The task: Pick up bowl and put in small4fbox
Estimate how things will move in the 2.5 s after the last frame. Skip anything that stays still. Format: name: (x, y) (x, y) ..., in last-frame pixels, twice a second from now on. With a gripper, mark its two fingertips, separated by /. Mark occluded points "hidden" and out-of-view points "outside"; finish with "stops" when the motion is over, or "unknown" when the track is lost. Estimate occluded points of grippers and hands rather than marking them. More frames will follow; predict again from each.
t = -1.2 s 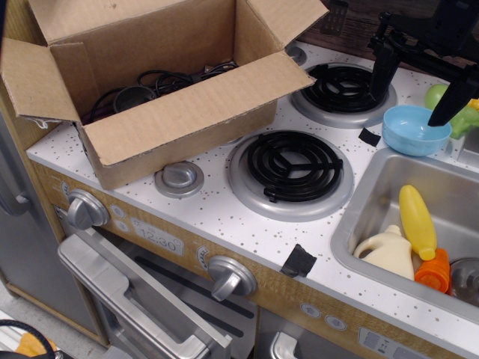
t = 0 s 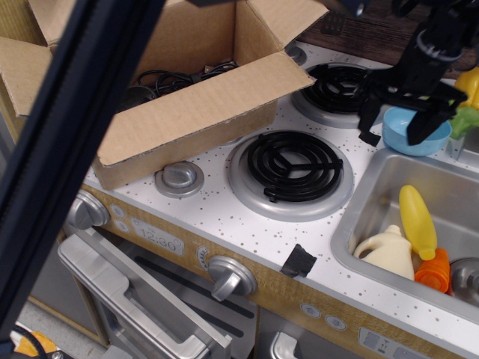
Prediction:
light blue bowl: (416, 130) (416, 130) (417, 131) (415, 134) (428, 133) (442, 131)
black robot gripper: (364, 131)/(412, 144) (364, 126)/(411, 134) (360, 133)/(406, 133) (371, 149)/(400, 141) (388, 139)/(411, 131) (400, 128)/(421, 120)

